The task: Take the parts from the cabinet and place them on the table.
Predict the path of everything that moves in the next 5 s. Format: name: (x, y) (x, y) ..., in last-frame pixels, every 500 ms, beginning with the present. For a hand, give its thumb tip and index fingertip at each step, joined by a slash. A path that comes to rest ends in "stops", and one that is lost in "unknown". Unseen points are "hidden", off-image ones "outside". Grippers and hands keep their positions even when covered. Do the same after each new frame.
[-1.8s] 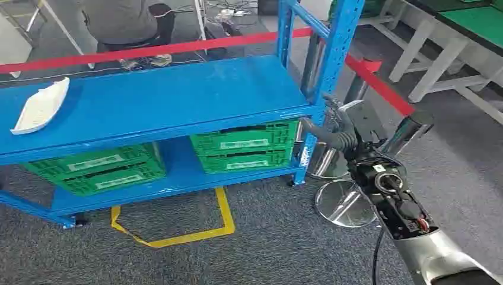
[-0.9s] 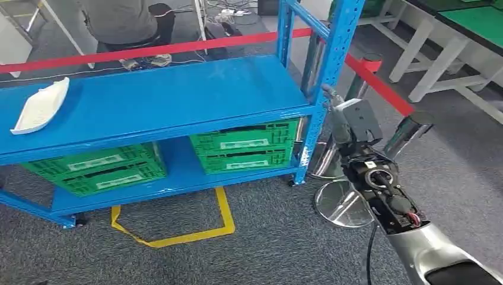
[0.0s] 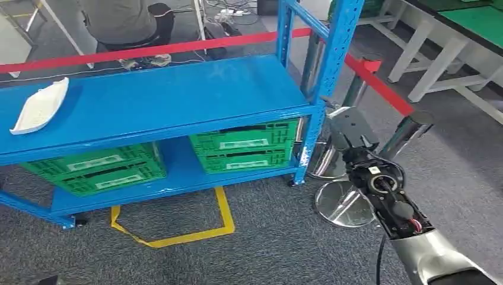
right robot hand: (331, 120)/(321, 98) (349, 120)/(342, 95) (358, 119)/(347, 94) stops

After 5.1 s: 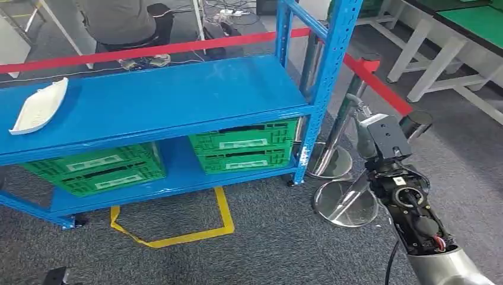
right robot hand: (360, 121)/(347, 95) (359, 121)/(347, 95) (359, 121)/(347, 95) (355, 121)/(344, 94) (352, 122)/(340, 94) (349, 122)/(336, 95) stops

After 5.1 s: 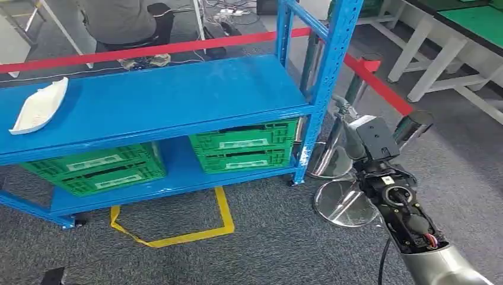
right robot hand: (347, 122)/(334, 96) (347, 123)/(334, 97) (349, 124)/(336, 98) (351, 125)/(339, 99) (353, 124)/(340, 98) (354, 124)/(342, 97) (354, 124)/(342, 97) (356, 123)/(343, 96) (357, 122)/(345, 95) (352, 119)/(341, 91) (339, 111)/(331, 83)

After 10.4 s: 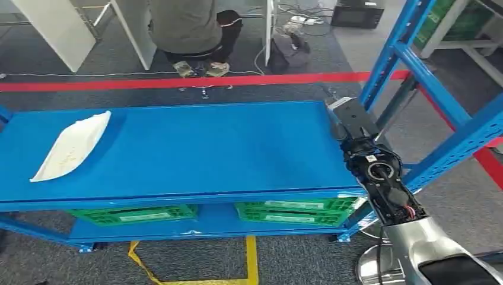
right robot hand: (330, 109)/(325, 87) (324, 109)/(316, 83) (329, 106)/(320, 81) (337, 104)/(325, 68) (361, 99)/(355, 70) (355, 102)/(370, 75) (353, 107)/(376, 78) (356, 118)/(369, 79) (353, 130)/(356, 90) (348, 142)/(340, 105) (358, 152)/(342, 117)

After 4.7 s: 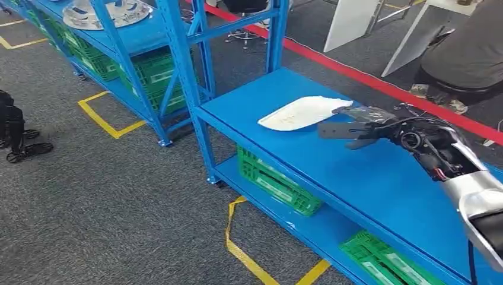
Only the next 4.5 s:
right robot hand: (347, 146)/(334, 111) (357, 147)/(346, 112) (352, 135)/(357, 100) (346, 132)/(348, 98) (340, 129)/(340, 95) (333, 133)/(332, 102) (330, 135)/(330, 104) stops
left robot hand: outside outside outside outside (20, 69)/(45, 90) (14, 43)/(43, 54) (3, 9)/(22, 13) outside outside outside

